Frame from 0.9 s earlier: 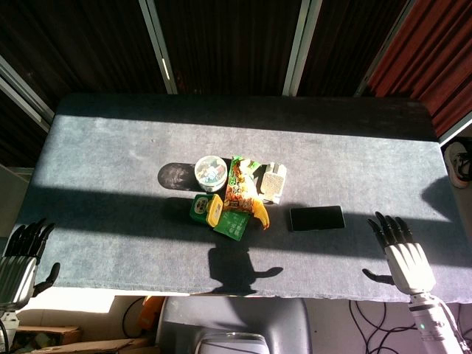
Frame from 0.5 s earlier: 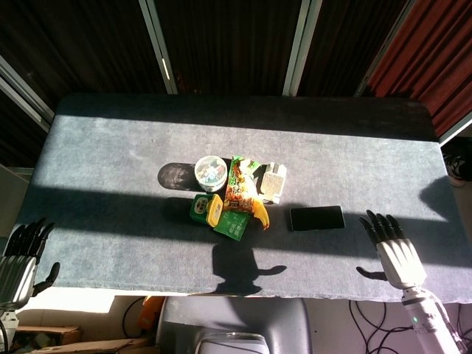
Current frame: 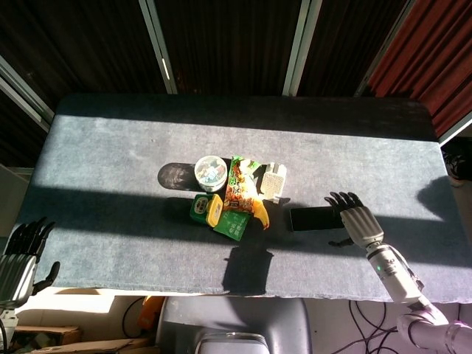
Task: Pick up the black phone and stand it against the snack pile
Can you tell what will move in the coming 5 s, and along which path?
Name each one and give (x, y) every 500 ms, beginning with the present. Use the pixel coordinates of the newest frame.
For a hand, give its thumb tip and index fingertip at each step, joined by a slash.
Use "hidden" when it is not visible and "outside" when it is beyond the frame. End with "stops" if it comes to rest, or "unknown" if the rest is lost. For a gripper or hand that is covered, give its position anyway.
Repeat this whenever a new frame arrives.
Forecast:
black phone: (317, 218) (317, 218) (317, 219) (318, 219) (320, 219) (321, 204) (295, 179) (280, 167) (280, 173) (279, 176) (279, 177)
right robot hand: (330, 243)/(325, 198) (319, 235)/(316, 202) (317, 235)/(314, 204) (316, 235)/(314, 206) (317, 234)/(316, 205) (319, 219)/(315, 190) (296, 190)/(287, 162) (284, 177)/(272, 150) (288, 184)/(273, 159) (289, 187)/(270, 163) (288, 189)/(269, 165)

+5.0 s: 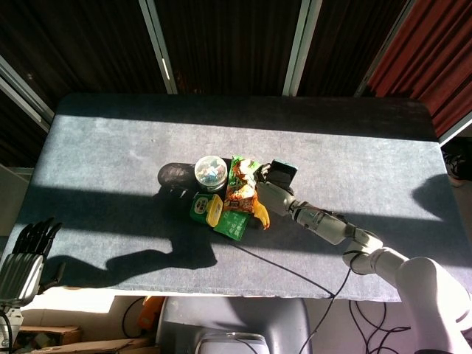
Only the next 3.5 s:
right robot hand: (288, 189)/(269, 165) (292, 188)/(272, 164) (293, 187)/(273, 163) (293, 186)/(272, 162) (293, 184)/(272, 160) (293, 181)/(270, 155) (292, 176)/(272, 149) (290, 173)/(278, 147)

